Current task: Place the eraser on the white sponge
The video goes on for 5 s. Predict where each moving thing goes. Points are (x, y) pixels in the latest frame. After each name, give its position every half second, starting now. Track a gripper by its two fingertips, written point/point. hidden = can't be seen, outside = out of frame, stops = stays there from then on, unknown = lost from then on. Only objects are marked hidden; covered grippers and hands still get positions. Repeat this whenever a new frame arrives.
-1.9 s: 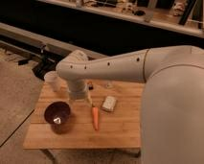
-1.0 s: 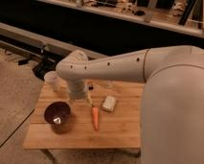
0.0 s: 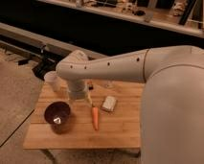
robot's right gripper: (71, 108)/(91, 106) (71, 108)/(91, 106) (71, 108)/(91, 106) (71, 108)/(91, 106) (71, 108)/(91, 106) (76, 106)/(95, 99) (86, 91)/(97, 76) (87, 82)/(91, 68) (87, 82)/(91, 71) (89, 86)/(91, 75) (88, 89)/(89, 78)

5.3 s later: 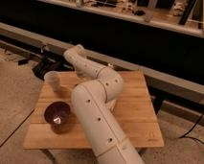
black and red eraser: (84, 87) (84, 87) (84, 87) (84, 87) (84, 87) (84, 86) (84, 83) stops
robot's right gripper: (85, 91)/(86, 80) (84, 92)/(86, 82) (84, 92)/(86, 82) (84, 92)/(86, 82) (84, 93)/(86, 84) (85, 88)/(85, 87) (84, 84)/(84, 84) stops

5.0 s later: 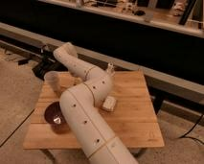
black and red eraser: (83, 82) (83, 82) (83, 82) (83, 82) (83, 82) (83, 82) hidden hidden hidden (87, 90) (91, 93)
robot's right gripper: (84, 86)/(85, 85) (84, 86)/(85, 85) (84, 86)/(85, 85) (84, 86)/(85, 85) (84, 86)/(85, 85) (84, 86)/(85, 85) (84, 85)/(84, 84) (85, 84)/(85, 83) (86, 87)/(86, 86) (87, 91)/(88, 90) (93, 95)/(94, 94)

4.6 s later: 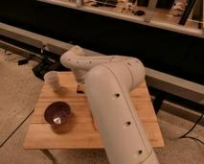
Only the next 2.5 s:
black and red eraser: (87, 90) (93, 94) (97, 97) (102, 100) (106, 102) (109, 103)
robot's right gripper: (88, 92)/(88, 91) (94, 96)/(95, 95) (98, 99)/(99, 98) (103, 100)/(103, 99) (107, 103)/(107, 102) (109, 103)/(110, 102)

